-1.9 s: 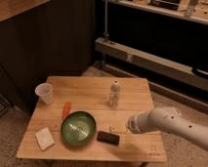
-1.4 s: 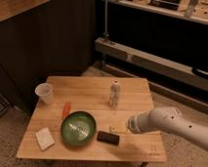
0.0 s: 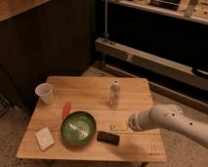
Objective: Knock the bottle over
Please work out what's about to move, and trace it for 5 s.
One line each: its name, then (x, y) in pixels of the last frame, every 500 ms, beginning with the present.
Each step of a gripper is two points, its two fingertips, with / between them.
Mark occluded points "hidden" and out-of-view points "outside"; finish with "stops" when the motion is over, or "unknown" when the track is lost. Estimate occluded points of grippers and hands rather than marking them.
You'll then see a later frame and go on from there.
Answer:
robot's right gripper: (129, 125)/(111, 128) (130, 122)/(112, 126) (130, 118)/(112, 122) (131, 115)/(113, 118) (128, 109)/(118, 111) (125, 101)/(123, 101) (126, 101)/(125, 101) (125, 98)/(123, 98) (124, 96)/(123, 97) (125, 95)/(123, 95) (123, 93)/(122, 93)

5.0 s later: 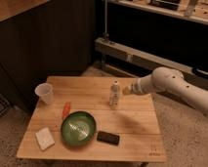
clear plastic bottle: (115, 95) (115, 95) (115, 95) (115, 95) (115, 95) (115, 95) (114, 95) (112, 95) (111, 95) stops
robot's right gripper: (123, 93)/(122, 93) (123, 91)/(121, 91) (123, 89)/(121, 89) (122, 88)/(121, 88) (122, 87)/(120, 87) (121, 86)/(119, 86) (118, 86)/(117, 86) (117, 86)/(116, 86) (116, 86)/(114, 87) (115, 87)/(113, 87) (119, 86)/(108, 89)

